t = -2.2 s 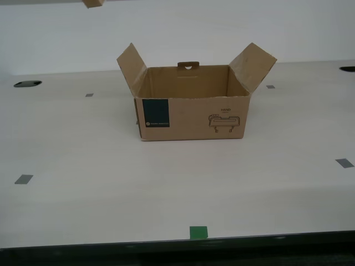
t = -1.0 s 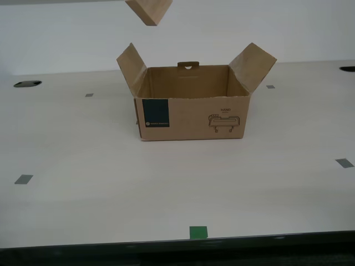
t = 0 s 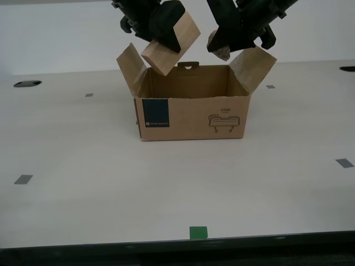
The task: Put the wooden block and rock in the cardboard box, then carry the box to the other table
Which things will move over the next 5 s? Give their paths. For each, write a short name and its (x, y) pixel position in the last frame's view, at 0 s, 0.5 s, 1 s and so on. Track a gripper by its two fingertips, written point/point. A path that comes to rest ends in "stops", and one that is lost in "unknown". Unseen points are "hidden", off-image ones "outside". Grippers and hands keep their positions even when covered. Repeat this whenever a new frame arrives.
wooden block: (171, 42) (171, 42) (171, 42) (171, 44) (195, 94) stops
left gripper: (170, 48)/(179, 53) (170, 48)/(179, 53) (169, 48)/(180, 52) (168, 48)/(180, 51) (164, 49)/(185, 49) (158, 45)/(184, 38) outside outside outside outside (114, 45)/(142, 32)
right gripper: (208, 51)/(218, 52) (206, 49)/(216, 51) (207, 48)/(217, 49) (207, 48)/(218, 49) (202, 45)/(221, 54) (210, 17)/(232, 29) outside outside outside outside (260, 50)/(282, 63)

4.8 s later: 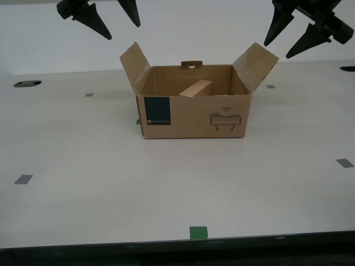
open cardboard box: (195, 97) (195, 97) (195, 97) (195, 97) (195, 97) (195, 97) (196, 97) (196, 98) (196, 91) (193, 84) (198, 83)
wooden block: (195, 95) (195, 95) (195, 95) (195, 95) (195, 95) (196, 95) (197, 94) (198, 94) (197, 88) (195, 81) (198, 79)
left gripper: (111, 39)/(139, 27) (118, 56)/(146, 42) (123, 61)/(150, 46) (128, 81)/(155, 69) (132, 85)/(157, 72) (136, 81)/(153, 72) (141, 77)/(149, 73) (143, 76)/(147, 74) (141, 69)/(145, 67) (137, 58)/(141, 56) (139, 57)/(143, 54)
right gripper: (265, 45)/(287, 58) (253, 58)/(273, 72) (249, 44)/(267, 54) (241, 63)/(262, 76) (237, 68)/(259, 78) (238, 70)/(254, 76) (241, 71)/(248, 75) (242, 71)/(246, 73) (242, 64)/(247, 66) (243, 59)/(247, 62) (246, 56)/(251, 58)

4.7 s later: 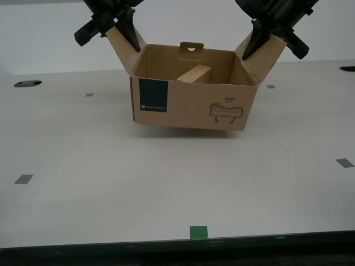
open cardboard box: (192, 83) (203, 83) (202, 81) (203, 80) (204, 81) (204, 83) (203, 83) (203, 84) (203, 84) (200, 84) (197, 84)
wooden block: (194, 80) (201, 79) (200, 76) (200, 76) (201, 77) (201, 78) (200, 79) stops
left gripper: (135, 54)/(139, 52) (142, 59)/(146, 56) (141, 56)/(145, 54) stops
right gripper: (243, 60)/(247, 62) (249, 52)/(253, 55) (248, 51)/(253, 54) (249, 52)/(253, 55) (250, 53)/(254, 55) (250, 54)/(254, 57) (249, 54)/(253, 57) (249, 55)/(254, 58) (250, 56)/(254, 59) (248, 57)/(252, 60) (246, 58)/(251, 60)

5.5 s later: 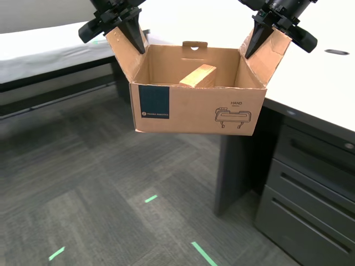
open cardboard box: (197, 85) (198, 85) (199, 90) (200, 91) stops
wooden block: (198, 80) (198, 81) (199, 85) stops
left gripper: (139, 56)/(144, 54) (140, 57)/(145, 54) (139, 64)/(143, 62) (141, 66)/(145, 63) stops

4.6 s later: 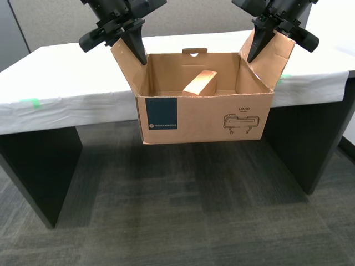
open cardboard box: (202, 93) (202, 92) (196, 83) (195, 90) (194, 92) (194, 92) (193, 89) (188, 82) (184, 75) (190, 77) (190, 79)
wooden block: (200, 87) (200, 86) (196, 78) (193, 85) (192, 87) (192, 87) (192, 83) (189, 77) (187, 71) (190, 72) (190, 76)
left gripper: (141, 67)/(146, 65) (142, 65)/(146, 63) (138, 48)/(143, 46) (131, 64)/(136, 62) (129, 68)/(134, 66) (129, 70)/(133, 67) (130, 66)/(134, 64) (129, 57)/(134, 55) (129, 41)/(133, 39) (131, 58)/(135, 56) (138, 60)/(142, 58)
right gripper: (248, 63)/(252, 65) (248, 63)/(252, 65) (247, 63)/(251, 65) (244, 62)/(248, 64) (243, 62)/(247, 64) (242, 62)/(246, 64) (241, 59)/(245, 61) (237, 56)/(242, 58) (235, 54)/(240, 56) (234, 43)/(238, 46) (231, 47)/(235, 49)

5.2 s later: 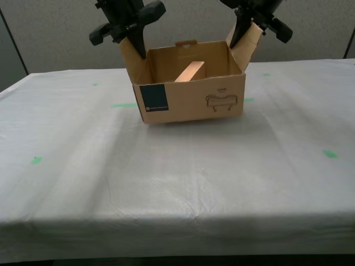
open cardboard box: (190, 80) (197, 79) (195, 84) (195, 81) (197, 85) (199, 90) stops
wooden block: (190, 77) (196, 76) (193, 83) (193, 81) (196, 85) (198, 90) stops
left gripper: (141, 60)/(145, 59) (145, 65)/(149, 64) (145, 64)/(149, 62) (145, 62)/(149, 61) (144, 61)/(152, 60) (140, 60)/(158, 57) (136, 62)/(164, 55) (132, 49)/(160, 42) (123, 14)/(150, 12) outside outside
right gripper: (230, 48)/(234, 50) (236, 46)/(239, 48) (234, 57)/(238, 59) (234, 54)/(238, 56) (229, 54)/(243, 59) (223, 51)/(248, 60) (221, 46)/(248, 55) (221, 39)/(248, 48) outside outside outside

